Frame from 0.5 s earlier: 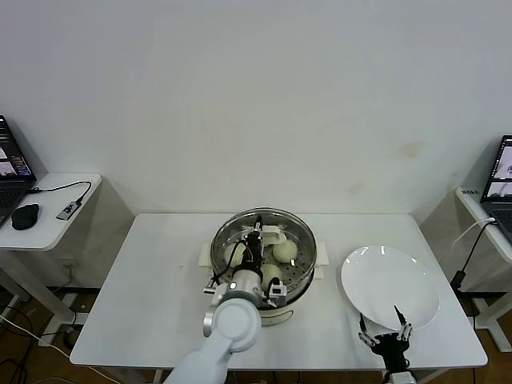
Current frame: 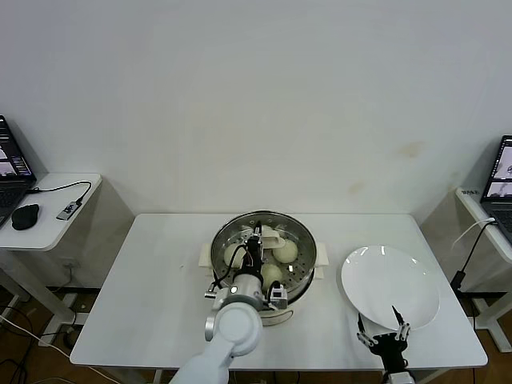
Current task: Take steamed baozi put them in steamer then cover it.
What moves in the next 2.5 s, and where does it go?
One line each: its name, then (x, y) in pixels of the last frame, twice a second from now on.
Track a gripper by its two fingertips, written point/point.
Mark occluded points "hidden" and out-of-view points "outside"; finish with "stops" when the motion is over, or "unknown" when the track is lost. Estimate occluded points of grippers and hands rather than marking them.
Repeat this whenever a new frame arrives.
robot's left gripper: (262, 220)/(263, 222) (262, 220)/(262, 223) (259, 217)/(262, 235) (224, 230)/(243, 254) (169, 275)/(206, 287) (140, 312)/(176, 313)
robot's right gripper: (392, 306)/(360, 313) (391, 307)/(359, 314) (389, 308)/(357, 315) (385, 309)/(354, 317) (381, 312)/(349, 321) (376, 326)/(344, 336)

